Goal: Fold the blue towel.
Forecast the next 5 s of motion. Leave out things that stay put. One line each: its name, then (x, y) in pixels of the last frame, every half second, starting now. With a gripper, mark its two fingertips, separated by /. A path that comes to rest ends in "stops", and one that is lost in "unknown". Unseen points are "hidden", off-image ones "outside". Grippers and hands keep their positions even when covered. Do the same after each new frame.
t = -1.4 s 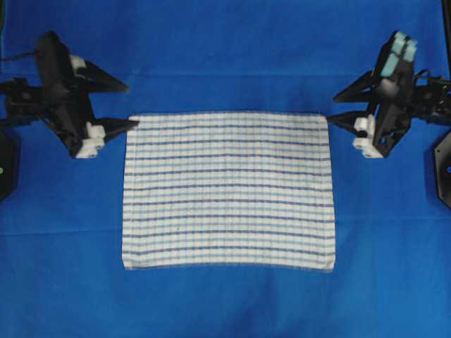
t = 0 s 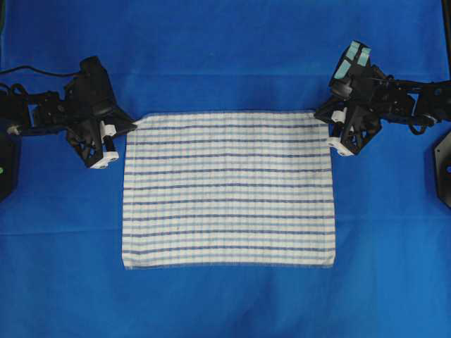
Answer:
blue-and-white striped towel: (228, 189) (228, 191) (228, 193) (228, 215) (228, 222) stops
robot's left gripper: (135, 123)/(137, 127) (139, 116)/(140, 120) (136, 138)/(136, 142) (120, 182)/(120, 187) (119, 218)/(118, 223) (123, 223)/(121, 231) (129, 198)/(122, 234) (133, 166)/(133, 200) (137, 171)/(138, 203) (136, 178)/(137, 195) (134, 185)/(134, 188)
robot's right gripper: (316, 121)/(321, 109) (314, 114)/(320, 101) (318, 134)/(322, 121) (326, 194)/(327, 179) (334, 239)/(333, 224) (330, 254)/(328, 238) (332, 259)/(331, 215) (324, 203)/(331, 165) (323, 204)/(331, 168) (325, 200)/(329, 180) (324, 198)/(326, 185)

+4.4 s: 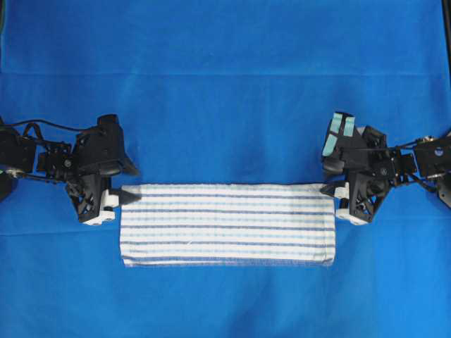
blue-and-white striped towel: (228, 225) (226, 225) (232, 199) (241, 166) (251, 134) (275, 131) (288, 131) (282, 135) (262, 141) (249, 143) (239, 142)
robot's left gripper: (137, 173)/(138, 200) (134, 185)/(135, 188) (133, 176)/(133, 180) (133, 172)/(132, 175) (193, 204)/(193, 207) (261, 227)/(261, 231) (328, 222)/(329, 226) (281, 224)/(281, 228) (235, 227)/(236, 231) (220, 201)/(224, 232) (180, 161)/(180, 204)
robot's right gripper: (323, 202)/(329, 173) (324, 199)/(327, 185) (331, 184)/(333, 169) (332, 155)/(336, 139) (310, 74)/(317, 60) (272, 29)/(280, 15) (305, 22)/(314, 8) (265, 38)/(273, 24) (240, 41)/(246, 28) (237, 48)/(250, 20) (265, 44)/(283, 3)

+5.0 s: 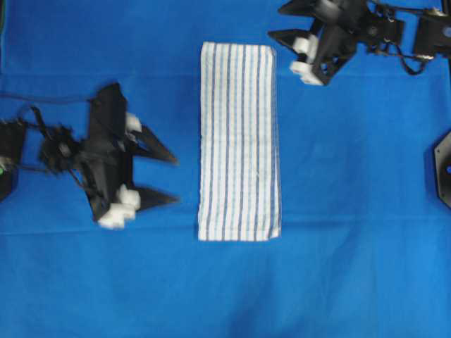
blue-and-white striped towel: (239, 142) (239, 142) (239, 142) (239, 142) (239, 142) (239, 141) (240, 139) (240, 134) (240, 155) (239, 177) (239, 179)
robot's left gripper: (180, 161)/(180, 204) (130, 101)/(129, 151) (128, 77)/(132, 125) (181, 33)/(198, 69) (199, 32)/(217, 61) (208, 40)/(217, 55) (214, 49)/(216, 52) (215, 36)/(216, 40) (213, 111)/(214, 115) (208, 188)/(208, 193) (208, 202)/(207, 206)
robot's right gripper: (265, 44)/(283, 3) (317, 97)/(326, 50) (311, 95)/(321, 51) (270, 51)/(288, 17) (264, 63)/(281, 34) (268, 60)/(279, 43) (269, 58)/(276, 46) (274, 41)/(282, 28) (280, 120)/(284, 104) (286, 192)/(286, 175) (284, 208)/(283, 191)

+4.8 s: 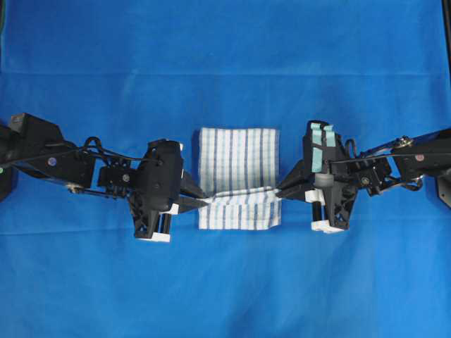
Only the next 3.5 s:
robot's left gripper: (207, 200)/(207, 204) (207, 202)/(206, 209) (204, 192)/(200, 220) (178, 173)/(172, 205) (108, 142)/(101, 179) (67, 133)/(61, 168) stops
robot's right gripper: (284, 204)/(283, 187) (282, 215)/(281, 198) (275, 228)/(273, 186) (296, 195)/(297, 149) (354, 170)/(354, 119) (385, 169)/(384, 121) (382, 171)/(381, 126) (382, 171)/(381, 126)

